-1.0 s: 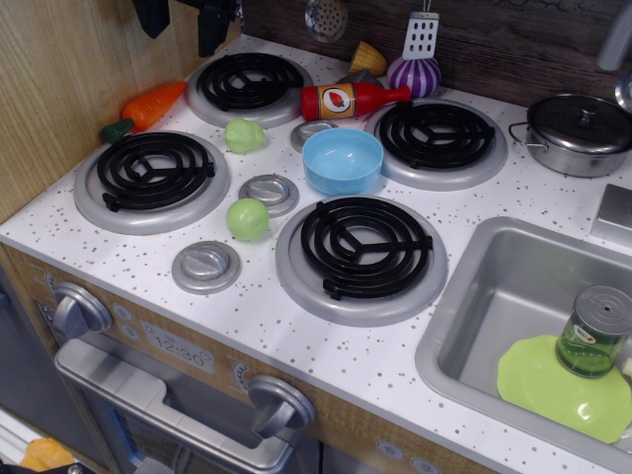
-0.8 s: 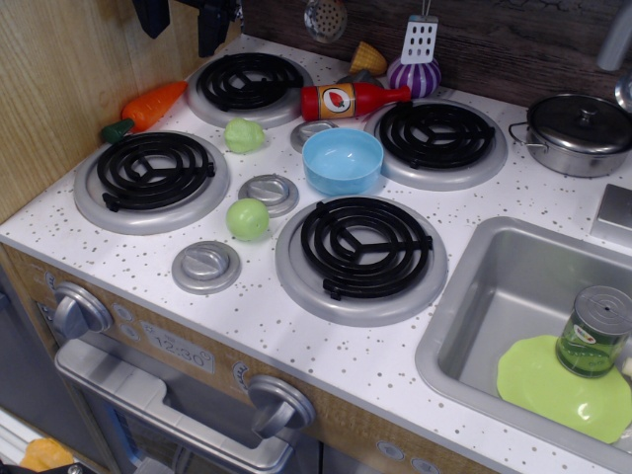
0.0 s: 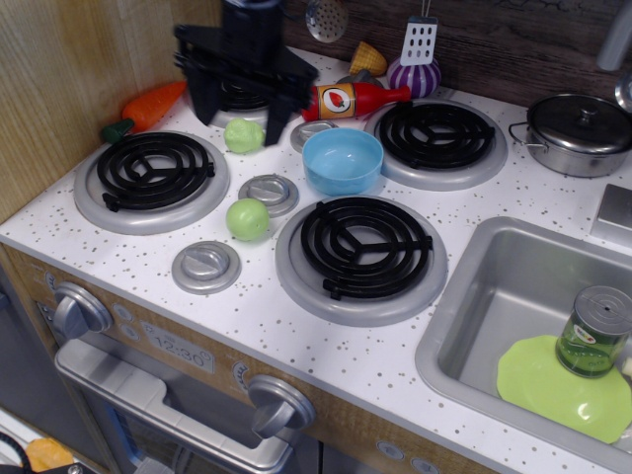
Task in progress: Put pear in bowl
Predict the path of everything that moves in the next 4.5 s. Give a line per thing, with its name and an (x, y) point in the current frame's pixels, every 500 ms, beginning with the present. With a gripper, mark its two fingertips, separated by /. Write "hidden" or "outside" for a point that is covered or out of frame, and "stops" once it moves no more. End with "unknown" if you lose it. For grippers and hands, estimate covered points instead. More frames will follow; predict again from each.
green toy pear: (248, 219) (248, 219) (248, 219) (240, 220) (234, 223) (288, 137) (324, 105) (333, 152) (347, 162) (358, 162)
black robot gripper: (206, 123)/(271, 144) (206, 173)/(269, 191) (211, 205)/(271, 220) (210, 218)/(265, 231) (209, 235)/(258, 246) (264, 148)/(310, 162) (297, 95)/(344, 111) (298, 92)/(351, 109) stops

